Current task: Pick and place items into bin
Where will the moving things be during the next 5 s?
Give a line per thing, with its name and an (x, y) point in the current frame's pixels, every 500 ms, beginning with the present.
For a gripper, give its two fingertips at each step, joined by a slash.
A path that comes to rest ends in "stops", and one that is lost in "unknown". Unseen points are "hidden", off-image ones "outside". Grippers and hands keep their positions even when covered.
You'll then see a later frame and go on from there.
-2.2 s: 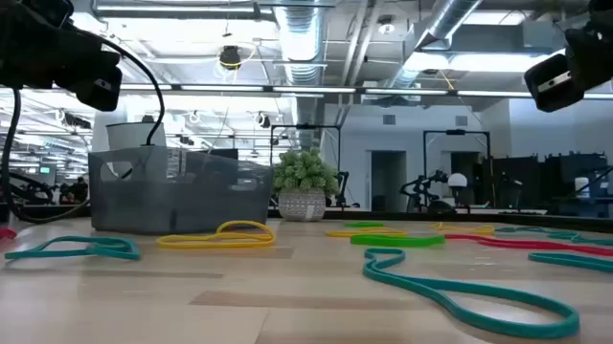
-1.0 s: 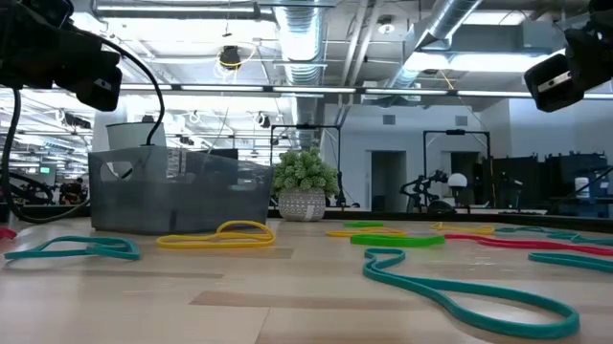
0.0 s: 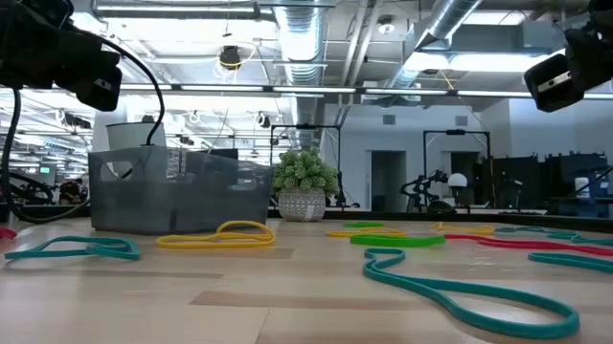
robot's left gripper: (114, 59)/(99, 50) (114, 58)/(100, 50) (126, 37)/(115, 23) (139, 51)/(131, 39) (137, 72)/(129, 62) (138, 77)/(130, 67) (135, 83)/(127, 72) (139, 104)/(133, 93) (155, 73)/(151, 61) (162, 47)/(161, 38) (166, 40)/(165, 34)
robot's right gripper: (593, 25)/(570, 38) (593, 25)/(570, 38) (593, 25)/(570, 38) (593, 25)/(570, 38) (592, 25)/(569, 35) outside outside (513, 15)/(505, 24) (478, 35)/(476, 40) (385, 94)/(386, 94) (359, 190)/(359, 190)

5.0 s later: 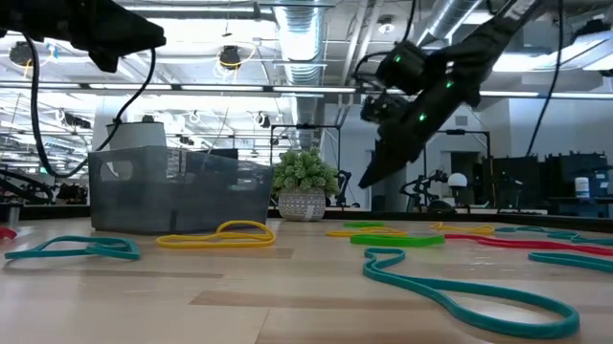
green rubber band: (364, 225) (365, 225) (362, 221) (296, 109) hidden hidden hidden hidden hidden hidden hidden
robot's right gripper: (359, 190)/(359, 190) (366, 229)/(366, 228) (363, 227)/(363, 227) (289, 109)/(289, 109) (206, 124)/(206, 124) (215, 177)/(215, 177) (217, 208)/(217, 208) (213, 187)/(220, 187) (304, 98)/(306, 101) (413, 51)/(410, 56) (450, 176)/(446, 178)

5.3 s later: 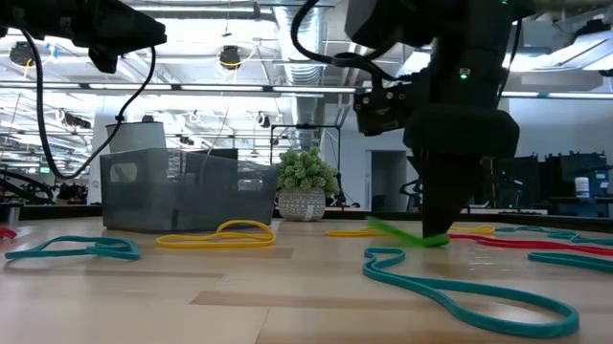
green rubber band: (407, 234) (398, 239) (360, 167) (295, 77) (259, 113) hidden hidden hidden hidden hidden hidden
robot's left gripper: (167, 39)/(166, 32) (167, 40)/(166, 34) (167, 41)/(166, 34) (167, 41)/(166, 35) (167, 44)/(168, 38) (167, 44)/(168, 39) (167, 44)/(168, 39) (167, 45)/(168, 39) (167, 45)/(168, 39) (167, 44)/(168, 38) (166, 24)/(164, 17)
robot's right gripper: (431, 244)/(430, 240) (413, 248)/(412, 246) (370, 165)/(370, 165) (306, 45)/(306, 45) (262, 105)/(262, 105) (231, 153)/(231, 153) (231, 190)/(231, 190) (233, 199)/(236, 199) (225, 179)/(232, 180) (248, 94)/(253, 100) outside

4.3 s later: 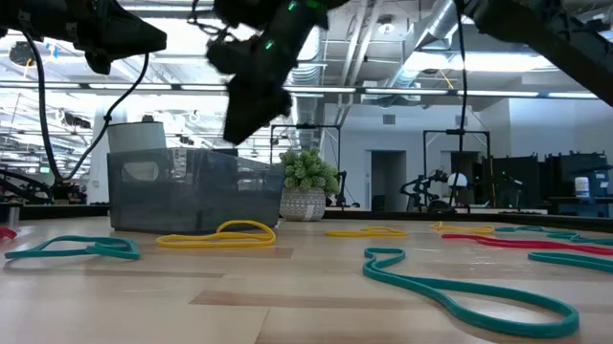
robot's left gripper: (167, 45)/(168, 39) (168, 33)/(167, 26) outside outside outside (57, 26)/(48, 13) outside outside outside outside outside
robot's right gripper: (231, 137)/(237, 140) outside/(274, 6) outside outside (454, 78)/(449, 89) (443, 66)/(438, 79) stops

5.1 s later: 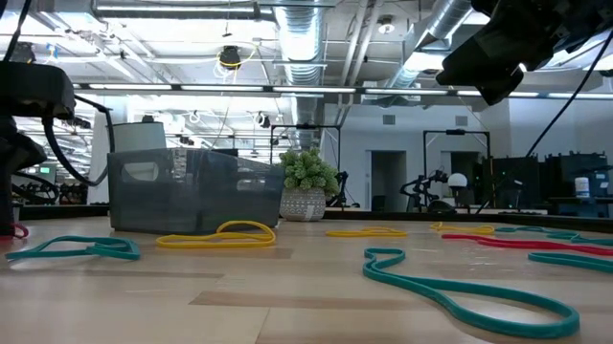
red rubber band: (8, 232) (29, 107) (119, 53) (175, 96) (211, 129) hidden hidden hidden hidden hidden hidden
robot's left gripper: (2, 241)/(1, 241) (67, 70)/(67, 70) outside (174, 52)/(174, 52) (199, 122)/(199, 122) (200, 169)/(200, 169) (203, 187)/(203, 187) (200, 190)/(200, 190) (199, 190)/(198, 190) (208, 184)/(208, 186) (219, 173)/(222, 174)
robot's right gripper: (443, 68)/(438, 79) (443, 68)/(438, 79) (443, 68)/(438, 79) (443, 68)/(438, 79) (443, 68)/(438, 79) (443, 68)/(438, 79) (443, 68)/(438, 79) (443, 68)/(438, 79) (438, 84)/(434, 95) (464, 141)/(462, 150) (507, 175)/(503, 181)

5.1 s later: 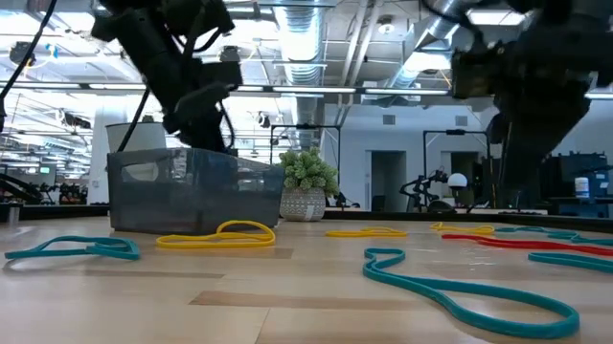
red rubber band: (533, 245) (533, 245) (533, 245) (494, 228) (392, 142) (303, 97) (226, 124) hidden hidden hidden hidden
robot's left gripper: (226, 166)/(229, 166) (246, 125)/(249, 124) (242, 116)/(244, 115) (238, 106)/(239, 105) (216, 59)/(217, 56) (202, 32)/(204, 28) (195, 39)/(198, 37) (185, 50)/(188, 49) (184, 51)/(187, 49) (184, 51)/(187, 49) (180, 55)/(183, 54)
robot's right gripper: (508, 190)/(505, 193) (512, 232)/(507, 230) (514, 256)/(509, 252) (473, 201)/(473, 201) (388, 94)/(388, 94) (294, 35)/(294, 35) (212, 76)/(212, 76) (198, 143)/(198, 143) (219, 176)/(222, 177) (213, 174)/(218, 176) (221, 116)/(224, 120)

